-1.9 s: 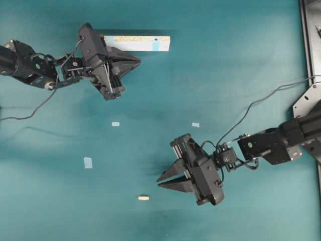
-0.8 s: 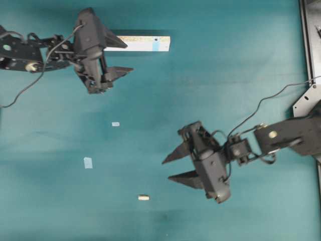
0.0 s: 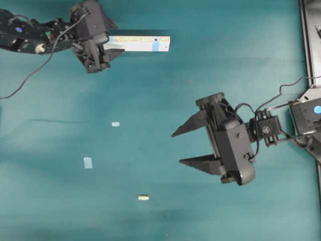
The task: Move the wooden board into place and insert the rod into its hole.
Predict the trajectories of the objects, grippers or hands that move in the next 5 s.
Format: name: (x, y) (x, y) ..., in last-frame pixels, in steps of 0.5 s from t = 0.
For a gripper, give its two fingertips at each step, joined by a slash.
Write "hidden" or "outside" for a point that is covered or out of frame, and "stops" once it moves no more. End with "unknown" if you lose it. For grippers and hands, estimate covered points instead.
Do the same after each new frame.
white wooden board: (125, 44) (125, 44) (125, 46) (126, 42) (142, 55) (174, 95) (192, 107) (210, 120) (213, 122) stops
robot's left gripper: (119, 24)/(128, 55) (118, 33)/(126, 62) (123, 42)/(125, 53) (119, 40)/(121, 49) (138, 52)/(140, 61) (176, 96)/(176, 106) (203, 114)/(204, 123) (209, 119)/(210, 128) (208, 114)/(210, 138) (193, 114)/(195, 137) (165, 111)/(167, 134)
robot's right gripper: (186, 168)/(176, 133) (190, 164)/(180, 130) (189, 163)/(180, 128) (189, 162)/(180, 127) (192, 159)/(183, 125) (193, 158)/(183, 124) (193, 158)/(183, 124) (193, 157)/(183, 123) (193, 157)/(184, 123) (192, 157)/(183, 123) (178, 170)/(169, 137)

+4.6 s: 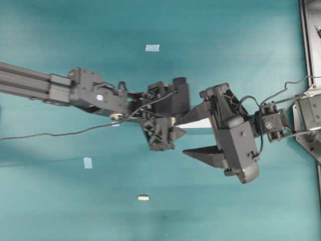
robot's left gripper: (188, 113)/(189, 136) (162, 111)/(163, 133) (141, 110)/(142, 132) (136, 108)/(138, 130) (139, 108)/(141, 130) (144, 109)/(145, 131) (147, 110)/(149, 132) stops
robot's right gripper: (192, 158)/(182, 124) (174, 174)/(166, 141) (152, 183)/(151, 151) (135, 202)/(138, 171) (131, 214)/(135, 185) (131, 211)/(136, 183) (130, 206)/(134, 186) (131, 207)/(134, 189) (134, 207)/(137, 193) (137, 202)/(138, 197) (130, 195)/(130, 190)

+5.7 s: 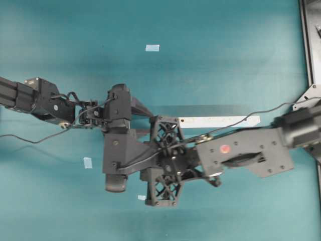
short wooden rod: hidden hidden hidden hidden (193, 118) (191, 114) (185, 116) (181, 118) stops
robot's left gripper: (153, 113)/(154, 135) (159, 117)/(159, 138) (163, 113)/(164, 135) (177, 116)/(178, 137) (178, 120)/(179, 134) (178, 122)/(179, 132) stops
robot's right gripper: (137, 167)/(138, 162) (144, 157)/(145, 151) (157, 143)/(157, 137) (175, 132)/(175, 127) (199, 117)/(198, 112) (196, 110)/(195, 105) (191, 114)/(190, 110) (187, 116)/(186, 112) (184, 117)/(184, 113) (184, 118)/(184, 113) (189, 119)/(188, 115)

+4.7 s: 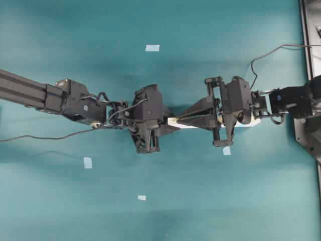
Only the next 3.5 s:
robot's left gripper: (177, 122)/(178, 131) (177, 122)/(178, 131) (177, 122)/(178, 131) (177, 122)/(178, 131) (177, 122)/(177, 131) (177, 122)/(177, 131) (176, 122)/(177, 131) (174, 117)/(176, 143)
robot's right gripper: (184, 118)/(184, 114) (190, 118)/(190, 115) (192, 118)/(192, 115) (193, 118)/(193, 114) (187, 122)/(187, 115) (189, 129)/(188, 104) (187, 121)/(187, 93) (192, 118)/(192, 90)

